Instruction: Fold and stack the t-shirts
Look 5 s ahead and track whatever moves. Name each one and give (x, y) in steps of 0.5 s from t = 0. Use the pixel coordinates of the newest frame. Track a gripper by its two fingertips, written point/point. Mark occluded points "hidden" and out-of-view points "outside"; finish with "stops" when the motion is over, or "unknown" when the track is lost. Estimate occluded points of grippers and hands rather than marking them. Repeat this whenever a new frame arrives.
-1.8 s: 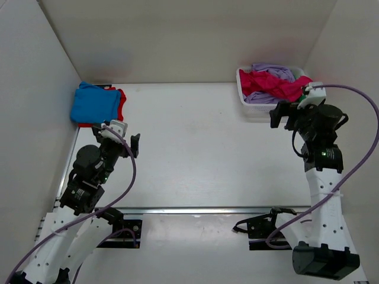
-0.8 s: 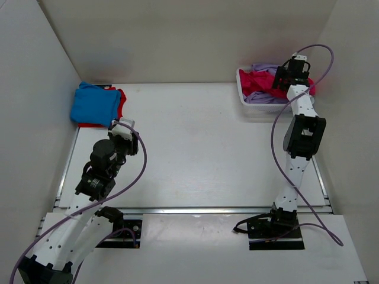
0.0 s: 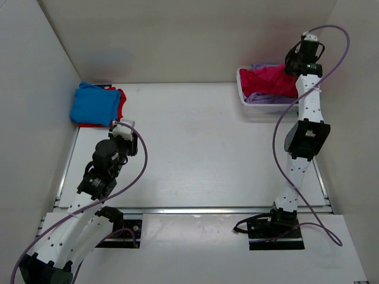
crimson t-shirt: (274, 80) (257, 72) (208, 133) (197, 157) (197, 157) (197, 157) (198, 155) (202, 143) (205, 128) (206, 134) (207, 135)
robot's left gripper: (128, 129)/(139, 132) (123, 126)/(136, 129) (123, 127)/(140, 130) (156, 164)/(168, 165) (155, 161)/(166, 162) (152, 160)/(164, 161) (152, 161)/(163, 161) (158, 167)/(169, 167) (161, 168)/(173, 168) (177, 173)/(182, 173) (181, 179)/(195, 180)
robot's right gripper: (286, 69)/(287, 69) (266, 37)/(267, 37) (204, 121)/(215, 117) (214, 129)/(224, 127) (217, 137)/(222, 136) (213, 138)/(219, 138) (215, 134)/(215, 134) (217, 84)/(217, 84) (227, 51)/(227, 51) (221, 63)/(221, 63) (224, 62)/(224, 62)

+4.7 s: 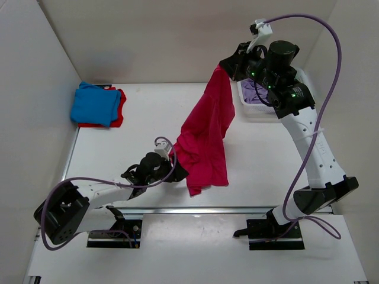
crimson t-shirt: (207, 135) (207, 135) (207, 139) (207, 143) (207, 144) (208, 144) (208, 144) (208, 143) (210, 139) (207, 147) (205, 150)
robot's left gripper: (179, 172)/(189, 173) (187, 178)/(198, 179) (157, 158)/(157, 158) (143, 162)/(154, 161) (173, 175)/(183, 175) (185, 186)/(196, 185) (190, 184)/(203, 182) (196, 183)/(196, 183) (161, 144)/(161, 144) (159, 193)/(161, 193) (159, 197)/(171, 197)
robot's right gripper: (221, 63)/(221, 63) (225, 62)/(225, 62) (257, 72)/(257, 72) (265, 87)/(265, 87) (253, 90)/(253, 90) (246, 91)/(246, 91) (245, 93)/(245, 93) (247, 94)/(247, 94) (257, 88)/(257, 88) (250, 109)/(250, 109) (248, 110)/(248, 110)

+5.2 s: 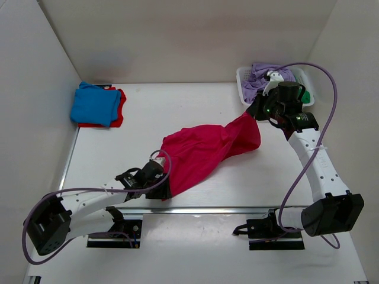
crimson t-shirt: (205, 150) (205, 150) (211, 126) (217, 101) (204, 106) (205, 119) (210, 126) (202, 82) (211, 102) (200, 112) (191, 91)
robot's left gripper: (159, 195)/(171, 195) (164, 192)/(170, 193) (153, 158)/(153, 158) (118, 68)/(118, 68) (93, 63)/(93, 63) (96, 60)/(96, 60) (125, 88)/(125, 88) (113, 53)/(113, 53) (110, 56)/(110, 56) (116, 56)/(116, 56) (123, 54)/(123, 54)
robot's right gripper: (247, 110)/(247, 110) (248, 110)/(248, 110) (255, 98)/(255, 98) (295, 56)/(295, 56) (301, 55)/(301, 55) (301, 47)/(301, 47) (261, 48)/(261, 48) (279, 32)/(279, 32) (312, 32)/(312, 32) (288, 34)/(288, 34) (245, 16)/(245, 16)

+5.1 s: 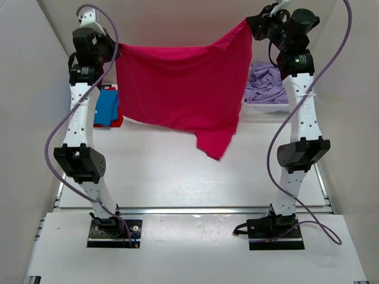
crimson t-shirt: (189, 87) (203, 53) (180, 117) (187, 123) (202, 92) (192, 96) (191, 41) (180, 95) (188, 120) (185, 109) (175, 80)
robot's left gripper: (119, 43)/(119, 43) (111, 54)/(111, 54) (119, 123)/(119, 123) (111, 100)/(111, 100) (91, 52)/(91, 52) (107, 46)/(107, 46) (101, 36)/(101, 36) (124, 116)/(124, 116) (110, 102)/(110, 102) (90, 54)/(90, 54) (99, 41)/(99, 41)
robot's right gripper: (249, 19)/(249, 19) (269, 18)/(269, 18) (232, 111)/(232, 111) (256, 77)/(256, 77) (299, 24)/(299, 24) (257, 17)/(257, 17) outside (248, 98)/(248, 98) (277, 79)/(277, 79) (272, 39)/(272, 39) (252, 21)/(252, 21)

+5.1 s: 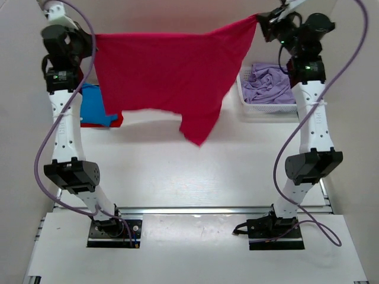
crimson t-shirt: (174, 75) (187, 77) (193, 138) (200, 170) (190, 127) (177, 73) (180, 105) (193, 120) (194, 83) (189, 80) (187, 139)
robot's left gripper: (93, 34)/(93, 34) (107, 89)/(107, 89) (126, 139)/(126, 139) (142, 173)/(142, 173) (125, 91)/(125, 91) (105, 54)/(105, 54) (108, 98)/(108, 98) (106, 78)/(106, 78) (108, 45)/(108, 45) (117, 94)/(117, 94) (137, 170)/(137, 170)
robot's right gripper: (260, 15)/(260, 15) (265, 59)/(265, 59) (266, 121)/(266, 121) (246, 149)/(246, 149) (235, 72)/(235, 72) (247, 43)/(247, 43) (255, 82)/(255, 82) (263, 47)/(263, 47) (253, 24)/(253, 24) (260, 67)/(260, 67) (242, 152)/(242, 152)

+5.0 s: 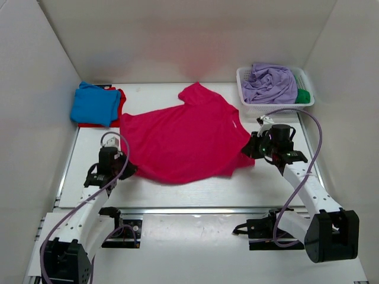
crimson t-shirt: (187, 138) (188, 148) (188, 144) (188, 141) stops
robot's left gripper: (137, 167)/(137, 167) (135, 175)/(135, 175) (129, 172)/(129, 172) (128, 171)/(128, 171) (128, 169)/(128, 169) (128, 165)/(128, 165) (128, 169)/(128, 169) (125, 167)/(126, 166) (124, 163)/(129, 154) (123, 160)/(130, 152) (122, 169)/(130, 163)
robot's right gripper: (242, 150)/(242, 150) (240, 164)/(240, 164) (236, 149)/(236, 149) (237, 139)/(237, 139) (235, 130)/(235, 130) (231, 129)/(231, 129) (228, 123)/(228, 123) (225, 125)/(225, 125) (224, 123)/(224, 123) (224, 124)/(224, 124) (224, 126)/(224, 126)

